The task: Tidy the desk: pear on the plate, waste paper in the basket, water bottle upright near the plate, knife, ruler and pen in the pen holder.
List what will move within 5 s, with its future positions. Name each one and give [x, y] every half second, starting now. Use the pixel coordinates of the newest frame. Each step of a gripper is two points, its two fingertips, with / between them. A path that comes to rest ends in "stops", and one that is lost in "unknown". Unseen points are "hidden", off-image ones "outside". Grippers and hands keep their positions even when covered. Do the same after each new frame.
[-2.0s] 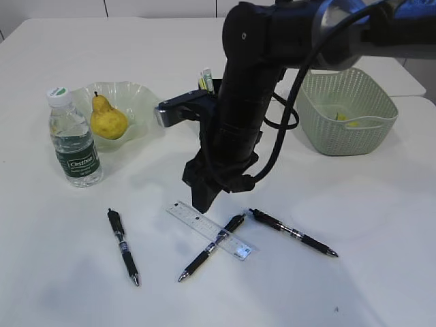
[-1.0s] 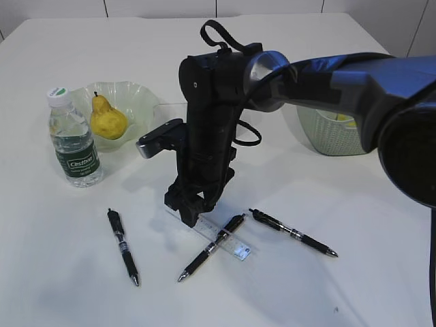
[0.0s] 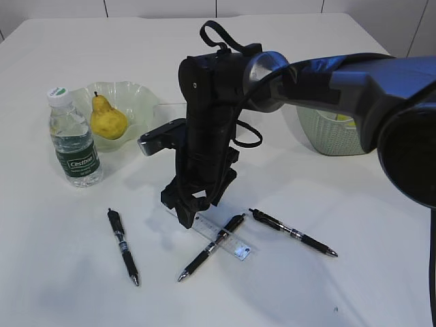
robot's right gripper: [186, 222]/[210, 202] [187, 227]/[212, 208] [187, 229]/[212, 210] [186, 229]/[211, 211] [186, 229]/[212, 211] [189, 228]/[214, 209] [190, 204]/[215, 185] [204, 218]/[229, 197] [199, 220]/[225, 200] [202, 235]/[227, 214] [203, 236]/[227, 215]

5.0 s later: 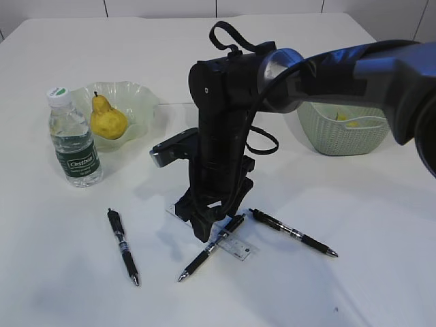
clear plastic ruler: [209, 230] [209, 230] [209, 230] [209, 230] [210, 231] [210, 231] [211, 230] [203, 214] [176, 159] [176, 92] [198, 40]
robot's right gripper: [203, 236]/[227, 215] [199, 232]/[223, 211] [197, 232]/[221, 211] [199, 239]/[223, 219] [200, 242]/[224, 222] [203, 241]/[223, 224] [208, 240]/[221, 229] [197, 221]/[210, 210] [173, 172]/[187, 162] [164, 99]/[179, 89] [202, 40]/[217, 34]

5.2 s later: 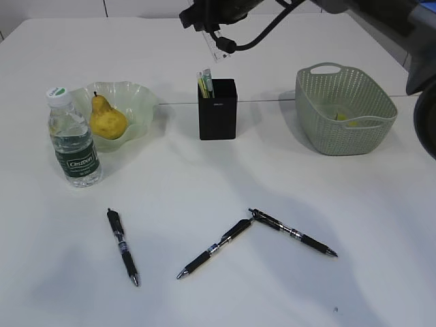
clear plastic ruler: [208, 19] [215, 28] [218, 37] [218, 46] [217, 57] [217, 64] [217, 66] [219, 94] stops
robot's right gripper: [199, 24]/[214, 18] [208, 26]/[222, 20] [212, 47]/[226, 41] [213, 54]/[227, 50] [210, 73]/[224, 69] [210, 73]/[224, 69] [210, 74]/[224, 71] [208, 77]/[226, 72] [209, 79]/[227, 75] [217, 59]/[237, 54] [249, 99]/[269, 91]

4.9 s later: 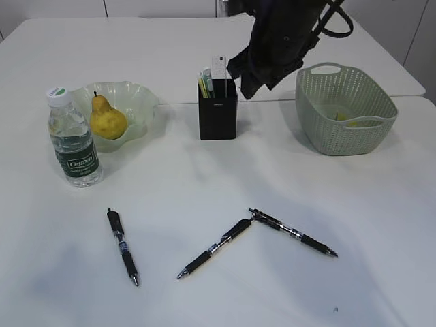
robot's right gripper: [245, 93]/[265, 84] [254, 119]/[273, 111] [281, 187]/[300, 176] [290, 203]/[304, 188] [291, 206]/[303, 188] [288, 228]/[299, 211] [290, 235]/[300, 217] [289, 235]/[298, 220] [289, 234]/[297, 219] [287, 232]/[296, 218] [285, 241]/[294, 227]

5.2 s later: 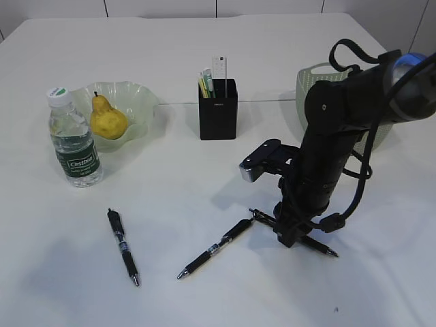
black click pen: [294, 233] [299, 236] [293, 218] [251, 137] [228, 66] [225, 23] [222, 36] [220, 49] [218, 58] [218, 63] [217, 75]
robot's right gripper: [285, 243]/[294, 230] [291, 238]/[295, 231] [298, 230]/[300, 226] [247, 140]/[251, 137] [224, 71]/[229, 69] [225, 9]/[230, 7] [228, 23]/[233, 21] [219, 54]/[224, 53] [215, 61]/[221, 60] [215, 67]/[221, 66] [214, 69]/[221, 67]

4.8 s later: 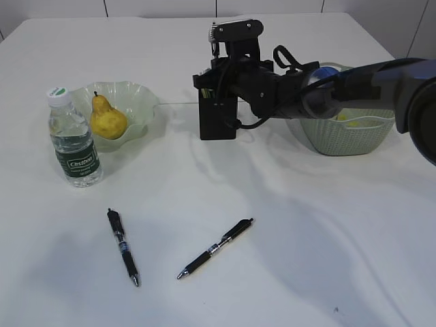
black click pen: [218, 65] [214, 96] [213, 104] stops
robot's right gripper: [215, 67]/[221, 66] [211, 74]/[223, 71] [207, 68]/[221, 65] [201, 61]/[215, 58] [210, 84]/[227, 86] [231, 138]/[250, 142] [210, 159]/[231, 163] [210, 184]/[230, 187] [224, 200]/[245, 204] [222, 202]/[248, 212] [215, 227]/[242, 240]

